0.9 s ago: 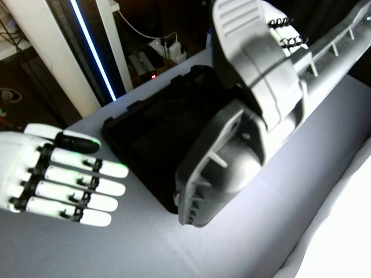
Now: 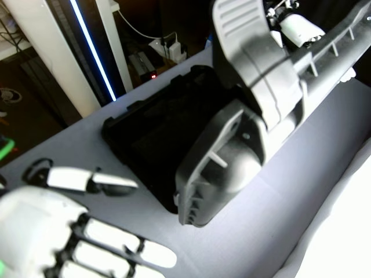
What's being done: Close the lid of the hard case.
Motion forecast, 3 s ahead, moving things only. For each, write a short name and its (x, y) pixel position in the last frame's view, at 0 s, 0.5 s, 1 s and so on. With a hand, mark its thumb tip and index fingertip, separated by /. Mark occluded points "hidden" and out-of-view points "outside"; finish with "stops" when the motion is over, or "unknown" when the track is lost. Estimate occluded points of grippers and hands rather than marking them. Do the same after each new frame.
black hard case lid: (267, 115) (265, 114) (250, 105) (205, 100) (200, 110) (195, 120) (191, 127)
left hand: (137, 186)/(176, 260) (170, 176)/(222, 236) (162, 165)/(208, 220) (134, 149)/(191, 195) (122, 148)/(168, 191) (109, 146)/(146, 188) (99, 144)/(128, 185)
right hand: (282, 71)/(333, 83) (284, 76)/(347, 92) (271, 67)/(332, 83) (253, 60)/(306, 74) (248, 55)/(300, 66) (243, 49)/(294, 58) (239, 45)/(289, 52)

